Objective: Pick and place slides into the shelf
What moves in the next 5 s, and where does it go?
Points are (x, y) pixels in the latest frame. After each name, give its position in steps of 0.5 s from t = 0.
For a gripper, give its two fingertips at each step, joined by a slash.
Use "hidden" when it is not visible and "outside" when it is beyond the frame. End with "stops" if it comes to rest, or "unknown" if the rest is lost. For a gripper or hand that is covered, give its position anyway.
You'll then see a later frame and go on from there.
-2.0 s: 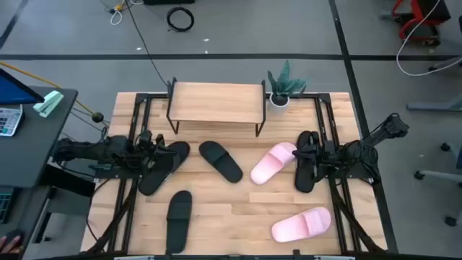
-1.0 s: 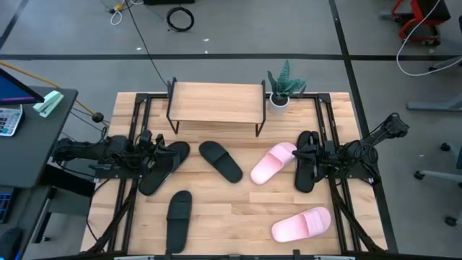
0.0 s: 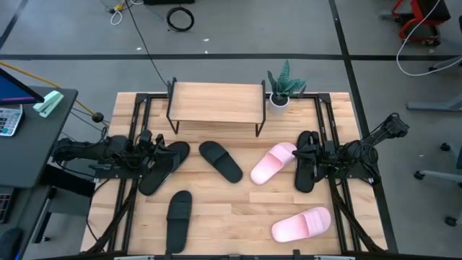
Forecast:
robot's left gripper: (177, 153)/(177, 154) (177, 153)/(177, 154) (176, 149)/(176, 150) (178, 151)/(178, 152) (179, 150)/(179, 156) (176, 144)/(176, 154) (176, 141)/(177, 150) stops
robot's right gripper: (292, 153)/(292, 153) (292, 153)/(292, 153) (292, 153)/(292, 153) (292, 153)/(292, 153) (292, 153)/(292, 153) (292, 153)/(292, 153) (293, 152)/(293, 151) (324, 167)/(325, 166) (256, 138)/(258, 131) (234, 153)/(232, 146) (222, 160)/(221, 153)

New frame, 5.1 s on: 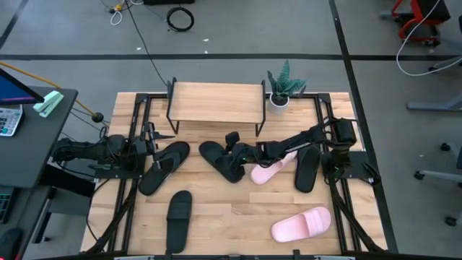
black slide sandal: (221, 162) (220, 160) (219, 151) (226, 128) (250, 98) (251, 97) (250, 99) (247, 106) (249, 104) stops
robot's right gripper: (221, 158)/(219, 151) (216, 151)/(215, 146) (213, 150)/(213, 149) (238, 104)/(239, 104) (254, 89)/(254, 88) (254, 89)/(255, 87) (252, 92)/(255, 87) (252, 97)/(256, 92) (260, 90)/(264, 85) (256, 94)/(260, 88) (250, 102)/(255, 95)

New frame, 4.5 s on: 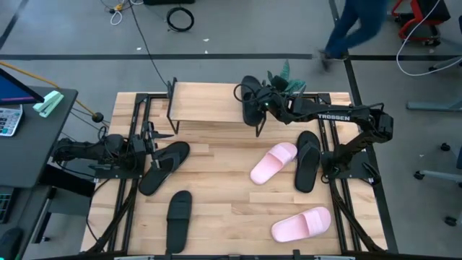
robot's left gripper: (174, 136)/(176, 145) (174, 136)/(176, 145) (175, 139)/(176, 149) (181, 169)/(176, 177) (195, 163)/(193, 172) (195, 191)/(192, 200) (189, 213)/(187, 222) (186, 214)/(184, 223) (179, 212)/(180, 220) (185, 212)/(186, 220) (188, 210)/(189, 219)
robot's right gripper: (256, 94)/(260, 88) (250, 102)/(255, 95) (241, 130)/(244, 122) (239, 144)/(241, 135) (242, 145)/(244, 137) (240, 147)/(243, 139) (240, 148)/(243, 140) (242, 150)/(244, 142) stops

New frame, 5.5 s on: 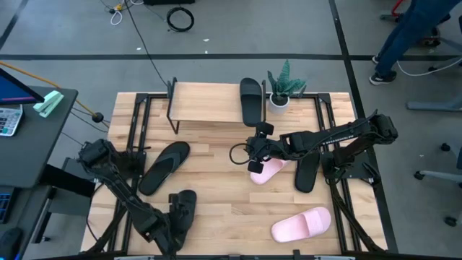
black slide sandal: (181, 220) (186, 214) (190, 207) (198, 189) (217, 135) (231, 117) (226, 103) (227, 92) (233, 101) (238, 102) (239, 102)
wooden shelf with black metal legs: (217, 104) (217, 104) (217, 104) (217, 104) (217, 104) (217, 104) (217, 104) (217, 104) (220, 103) (225, 104) (226, 105)
robot's left gripper: (187, 213)/(187, 222) (188, 210)/(188, 219) (189, 201)/(190, 202) (209, 173)/(209, 174) (218, 117)/(218, 117) (236, 101)/(236, 101) (232, 89)/(232, 90) (233, 84)/(233, 84) (241, 91)/(241, 92) stops
robot's right gripper: (244, 150)/(246, 142) (244, 150)/(246, 142) (244, 150)/(246, 142) (257, 143)/(260, 135) (265, 135)/(269, 128) (269, 133)/(273, 126) (274, 136)/(279, 130) (273, 144)/(277, 137) stops

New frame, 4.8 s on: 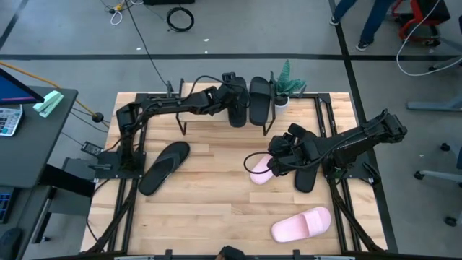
black slide sandal: (238, 102) (239, 102) (240, 100) (239, 101) (235, 112) (235, 112) (235, 112) (235, 111) (236, 107) (236, 103) (236, 103)
robot's left gripper: (243, 89)/(244, 92) (243, 86)/(245, 92) (244, 85)/(246, 92) (243, 91)/(245, 98) (247, 101)/(248, 108) (234, 123)/(236, 129) (221, 150)/(221, 150) (201, 146)/(201, 147) (197, 145)/(197, 145) (197, 135)/(197, 135) (210, 103)/(210, 103)
robot's right gripper: (273, 143)/(277, 136) (273, 143)/(277, 136) (273, 143)/(277, 136) (273, 143)/(277, 136) (273, 144)/(277, 136) (270, 144)/(275, 137) (254, 154)/(255, 153) (231, 153)/(231, 153) (229, 136)/(230, 136) (228, 137)/(228, 137) (248, 137)/(248, 137)

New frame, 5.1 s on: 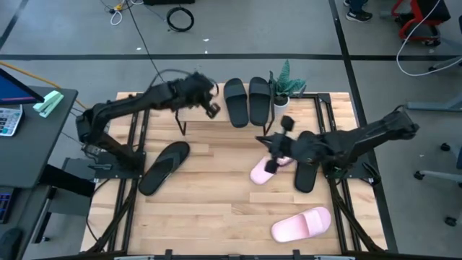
robot's left gripper: (212, 96)/(212, 96) (217, 96)/(217, 96) (221, 96)/(222, 96) (226, 95)/(226, 95) (226, 94)/(227, 94) (223, 88)/(223, 88) (236, 124)/(236, 125) (248, 158)/(247, 163) (269, 164)/(267, 172) (277, 153)/(277, 161) (275, 154)/(274, 161)
robot's right gripper: (256, 139)/(256, 139) (270, 138)/(270, 138) (270, 144)/(270, 144) (270, 145)/(271, 144) (271, 143)/(271, 143) (270, 150)/(270, 150) (275, 160)/(275, 159) (284, 153)/(284, 153) (298, 149)/(298, 149) (298, 142)/(298, 142) (297, 142)/(298, 142)

